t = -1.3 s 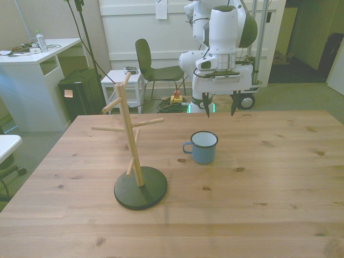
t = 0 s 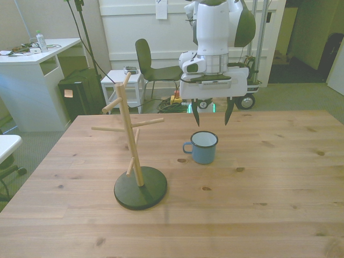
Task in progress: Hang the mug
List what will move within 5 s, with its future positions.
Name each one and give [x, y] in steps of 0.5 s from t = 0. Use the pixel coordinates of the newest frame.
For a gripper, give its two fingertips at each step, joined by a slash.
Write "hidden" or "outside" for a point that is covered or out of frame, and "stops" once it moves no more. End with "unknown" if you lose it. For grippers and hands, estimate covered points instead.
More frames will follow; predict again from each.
blue enamel mug: [203, 147] [203, 147] [203, 147] [203, 147] [204, 147] [206, 148] [206, 139] [202, 118] [198, 96] [177, 69] [154, 57]
gripper: [200, 123]/[224, 122] [199, 133]/[223, 132] [204, 143]/[228, 142] [213, 146]/[238, 145] [214, 147]/[238, 147] [216, 148]/[232, 148] [219, 148]/[223, 148] [219, 141]/[219, 141] [212, 97]/[212, 97] [192, 70]/[192, 70] [170, 58]/[170, 58]

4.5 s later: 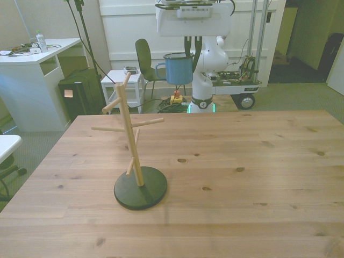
blue enamel mug: [177, 69] [154, 57] [140, 53] [143, 52] [144, 53] [140, 58] [137, 63] [138, 67] [138, 71] [136, 78] [133, 87]
gripper: [192, 70]/[192, 70] [170, 58]/[170, 58] [156, 54]/[156, 54] [165, 52]/[165, 52] [161, 53]/[161, 53] [156, 59]/[156, 59] [155, 63]/[155, 63] [155, 68]/[155, 68] [157, 73]/[158, 73] [156, 77]/[156, 77] [154, 76]/[154, 76]

